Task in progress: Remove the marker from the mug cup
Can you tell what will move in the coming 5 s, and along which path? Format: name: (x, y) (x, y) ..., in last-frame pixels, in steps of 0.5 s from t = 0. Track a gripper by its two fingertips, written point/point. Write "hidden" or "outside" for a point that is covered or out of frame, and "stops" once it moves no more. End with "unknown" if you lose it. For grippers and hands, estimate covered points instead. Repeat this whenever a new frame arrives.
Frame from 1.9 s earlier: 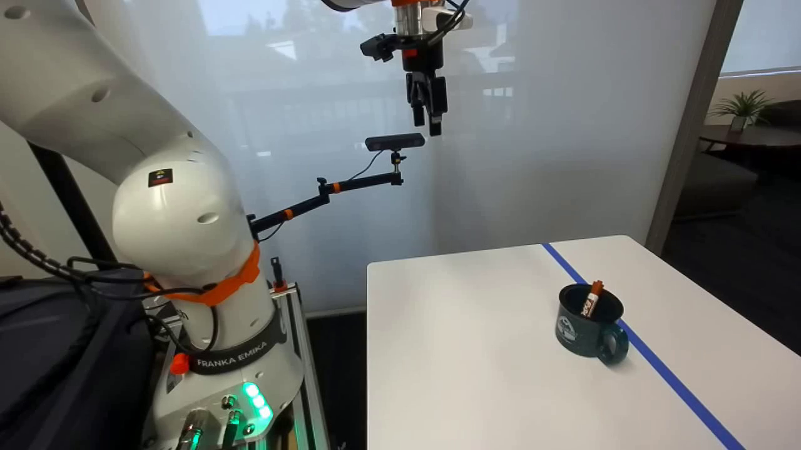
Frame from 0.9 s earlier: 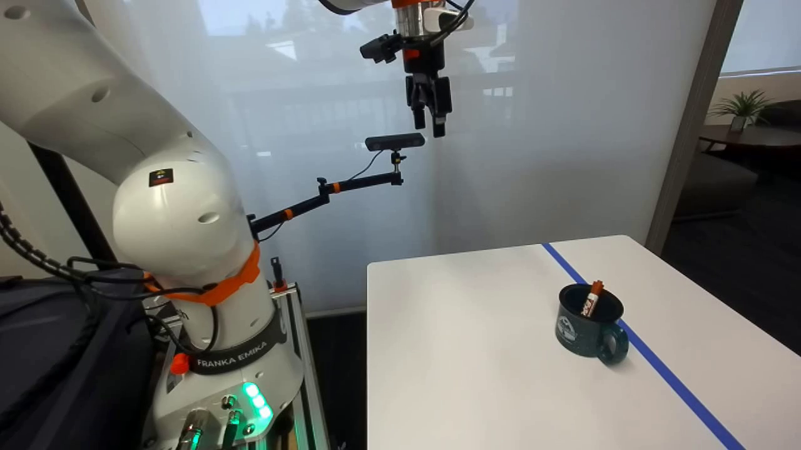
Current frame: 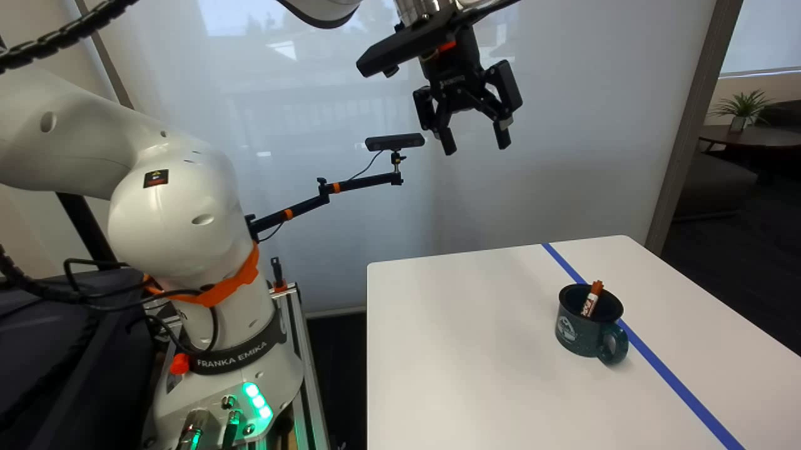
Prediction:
gripper: (505, 147)/(455, 154) (581, 181)/(518, 186) (606, 225)/(543, 223) (630, 226)/(570, 223) (637, 255)/(579, 244) (627, 268)/(574, 253) (619, 280)/(574, 264) (608, 297)/(570, 281) (616, 301)/(574, 283) (612, 298)/(579, 284) (608, 295)/(582, 284)

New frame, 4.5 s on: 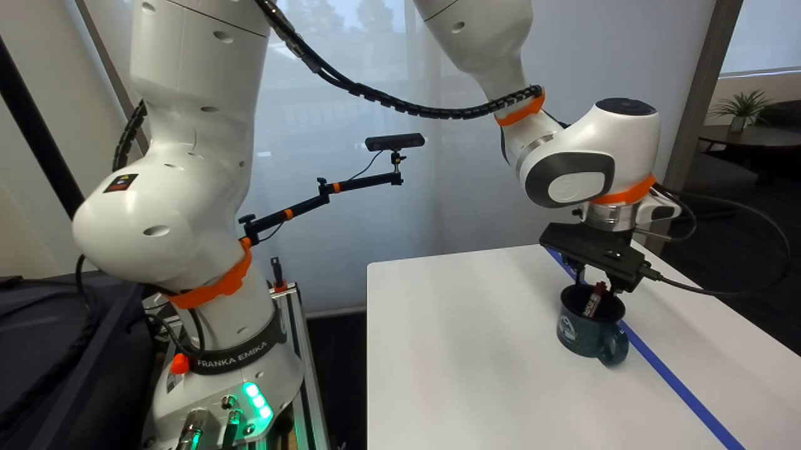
white marker with red cap: (591, 309) (592, 310) (588, 310) (600, 285) (604, 261) (566, 248) (527, 235) (523, 268) (520, 284) stops
gripper: (611, 297)/(580, 284) (608, 295)/(582, 284) (602, 292)/(591, 288) (609, 285)/(598, 281) (623, 234)/(611, 232) (577, 205)/(567, 204) (537, 219)/(529, 218) (534, 251)/(527, 250) (532, 274)/(525, 272) (544, 274)/(521, 268) (564, 241)/(526, 235)

